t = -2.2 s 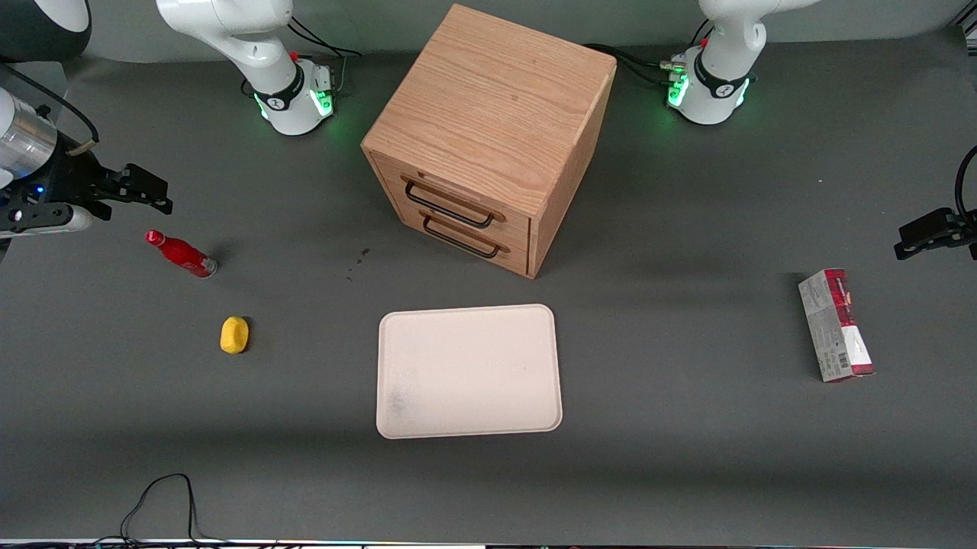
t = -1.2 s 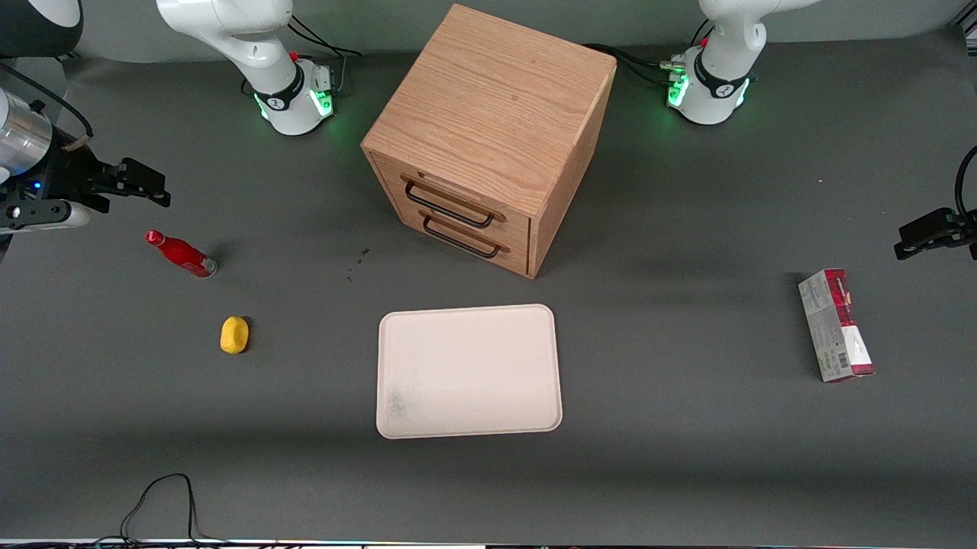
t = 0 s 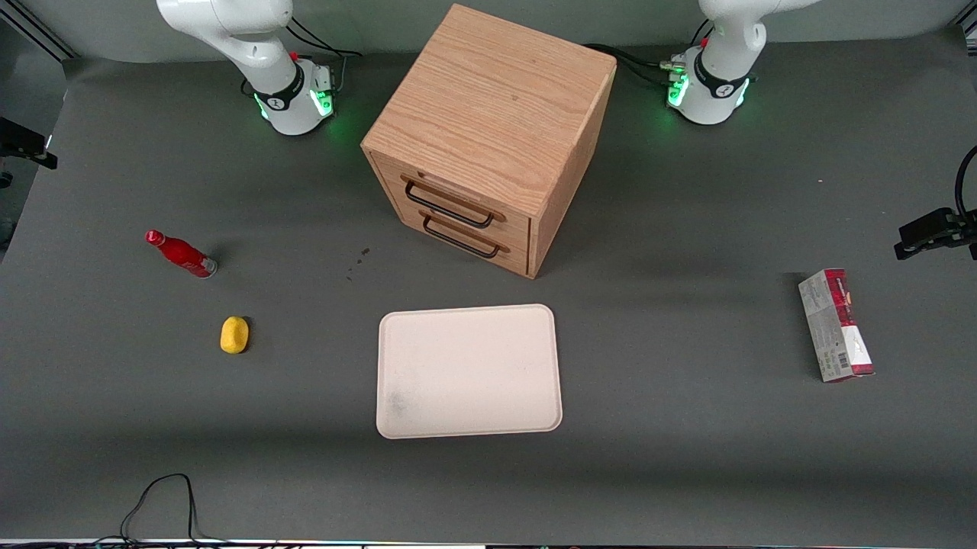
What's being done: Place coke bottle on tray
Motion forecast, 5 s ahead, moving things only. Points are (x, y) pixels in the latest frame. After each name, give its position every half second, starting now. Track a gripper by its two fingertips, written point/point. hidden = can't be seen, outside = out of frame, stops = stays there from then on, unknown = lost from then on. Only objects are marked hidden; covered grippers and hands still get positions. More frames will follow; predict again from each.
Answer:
red coke bottle: (183, 255) (183, 255) (183, 255) (183, 255) (183, 255) (183, 255) (182, 255) (181, 256) (174, 253) (145, 242) (86, 220)
gripper: (1, 174)/(57, 166) (78, 205)/(124, 199) (112, 229)/(154, 224) (130, 232)/(170, 228) (137, 235)/(176, 231) (138, 237)/(177, 233) (140, 242)/(180, 238) (152, 245)/(172, 243) (156, 246)/(170, 244) (112, 229)/(128, 226) (26, 191)/(47, 188)

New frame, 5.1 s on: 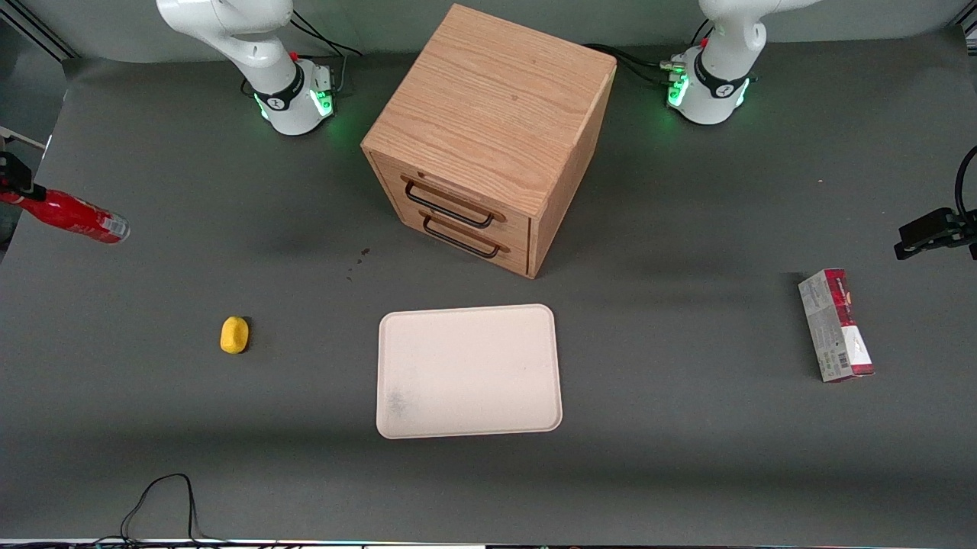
red coke bottle: (69, 214) (161, 256) (297, 335) (359, 367) (380, 376) (387, 379) stops
gripper: (25, 199)/(45, 196) (129, 244)/(149, 245) (273, 326)/(289, 332) (337, 357)/(352, 364) (363, 365)/(378, 373) (366, 369)/(379, 376) (371, 371)/(384, 378) (362, 366)/(395, 384) (356, 365)/(396, 386) (322, 335)/(367, 357) (212, 277)/(265, 288)

